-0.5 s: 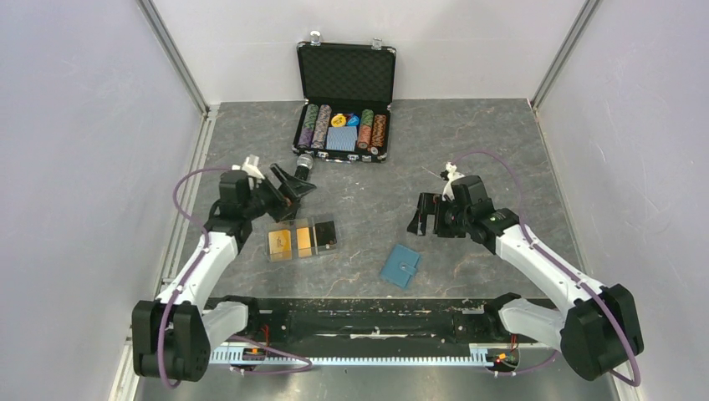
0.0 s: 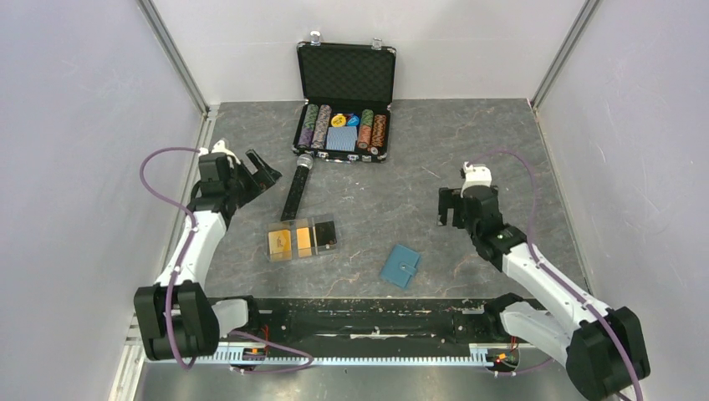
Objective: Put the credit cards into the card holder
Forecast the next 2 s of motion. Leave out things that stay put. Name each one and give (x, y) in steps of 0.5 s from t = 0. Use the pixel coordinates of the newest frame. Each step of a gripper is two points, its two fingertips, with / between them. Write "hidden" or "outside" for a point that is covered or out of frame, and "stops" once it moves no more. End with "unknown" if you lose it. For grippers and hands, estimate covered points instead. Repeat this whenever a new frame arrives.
robot's left gripper: (257, 190)/(278, 175) (238, 179)/(264, 169) (253, 198)/(279, 195) (259, 190)/(286, 189) (255, 190)/(282, 188)
robot's right gripper: (443, 208)/(474, 206) (479, 223)/(511, 227) (483, 205)/(515, 210) (475, 196)/(508, 197) (475, 195)/(508, 196)

